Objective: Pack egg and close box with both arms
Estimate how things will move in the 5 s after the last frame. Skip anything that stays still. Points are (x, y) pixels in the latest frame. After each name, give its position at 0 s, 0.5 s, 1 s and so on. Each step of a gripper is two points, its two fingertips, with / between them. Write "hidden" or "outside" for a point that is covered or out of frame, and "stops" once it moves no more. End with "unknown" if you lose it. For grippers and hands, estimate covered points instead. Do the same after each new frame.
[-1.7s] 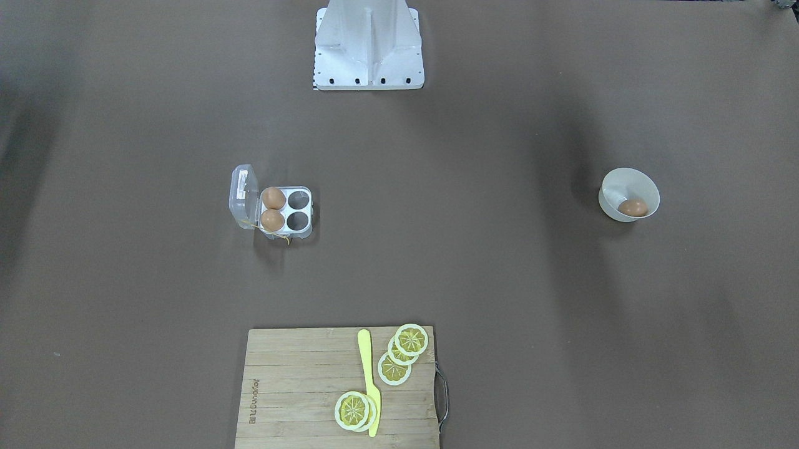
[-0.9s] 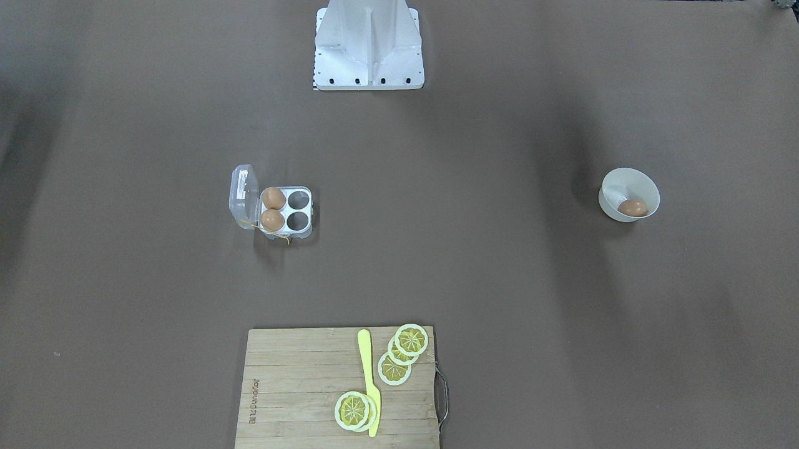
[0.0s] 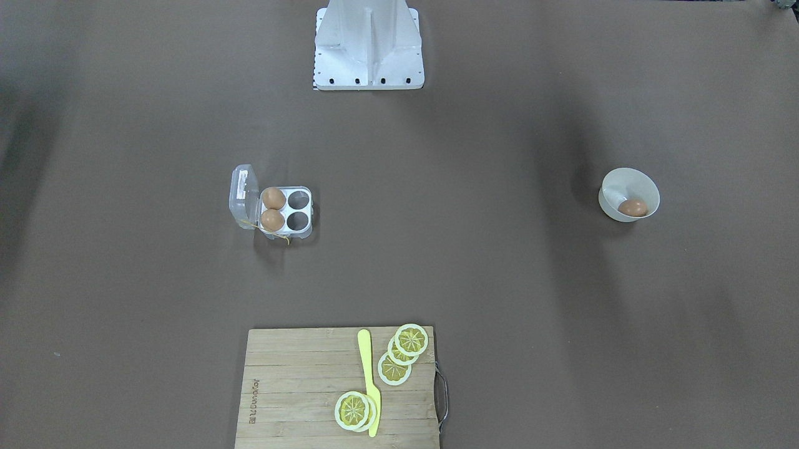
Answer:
robot's left gripper: outside outside outside outside outside/(769, 183) (751, 191)/(707, 188) (698, 192)/(658, 192) (673, 193)/(634, 194) (657, 195)/(622, 196) (648, 195)/(616, 197) (648, 200)/(617, 202)

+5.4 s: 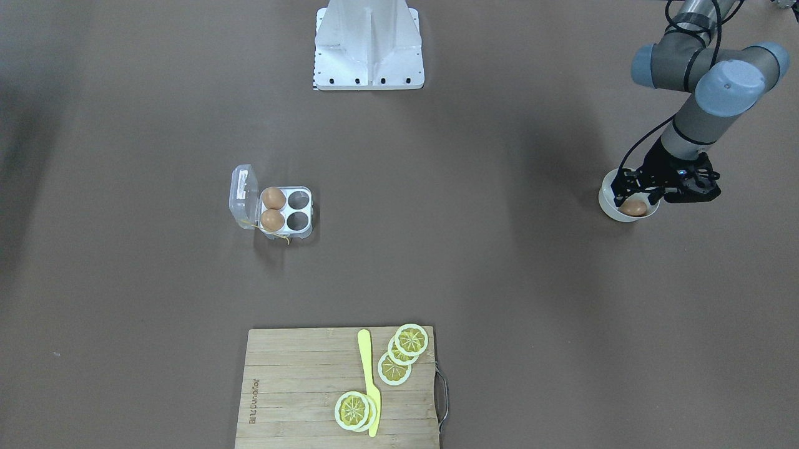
brown egg: (633, 208) (633, 208) (634, 207) (636, 202) (635, 192) (626, 181) (526, 205) (416, 207) (308, 197) (295, 197) (294, 197)
robot's left gripper: (648, 203)/(616, 204) (645, 206)/(614, 208) (644, 207)/(615, 208) (644, 205)/(617, 206) (650, 186)/(623, 185) (641, 177)/(613, 175) (550, 207)/(525, 208) (413, 205)/(387, 206) (323, 195)/(295, 195) (306, 194)/(277, 194) (307, 195)/(278, 194)

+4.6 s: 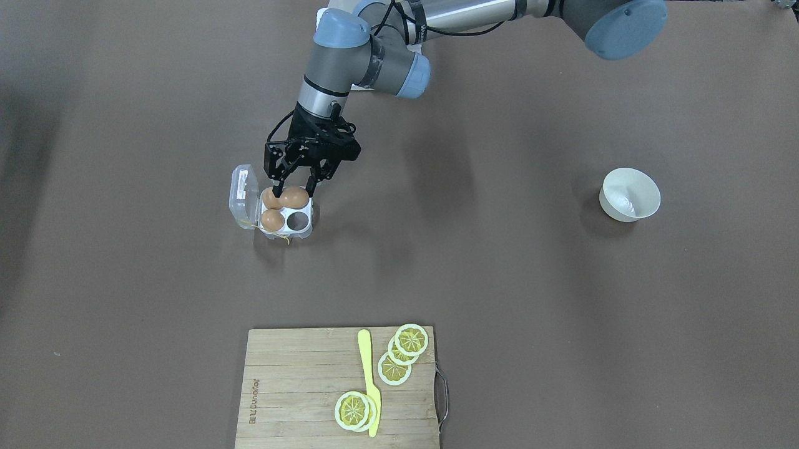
robot's left gripper: (306, 195)/(277, 195) (307, 194)/(279, 194) (326, 178)/(285, 174) (336, 175)/(295, 170) (393, 178)/(348, 177) (476, 172)/(429, 174) (532, 181)/(486, 184) (544, 179)/(499, 182) (552, 179)/(508, 182) (574, 186)/(532, 193) (640, 197)/(597, 206)
robot's right gripper: outside outside outside outside outside (38, 192)/(4, 198) (165, 196)/(165, 196) (216, 188)/(216, 188) (282, 193)/(282, 193) (315, 185)/(301, 188) (187, 213)/(141, 217)

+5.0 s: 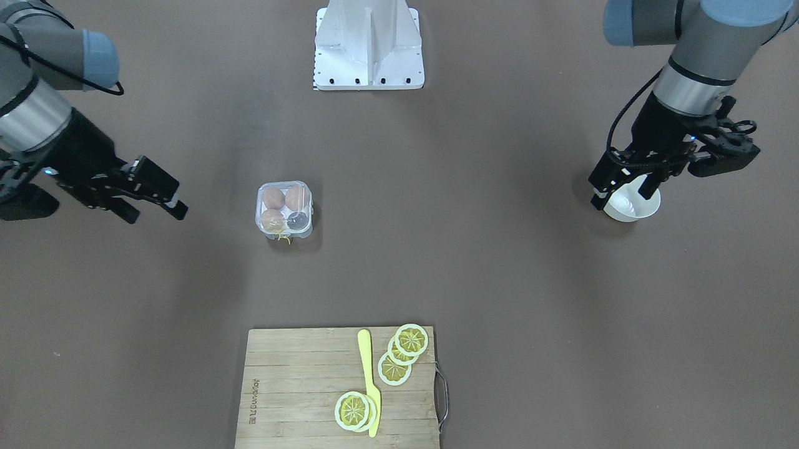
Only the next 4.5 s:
robot's left gripper: (640, 197)/(597, 206) (762, 179)/(710, 178) (798, 179)/(751, 182) outside/(778, 178) outside outside stops
robot's right gripper: (187, 213)/(141, 217) (30, 214)/outside outside outside outside outside outside outside stops

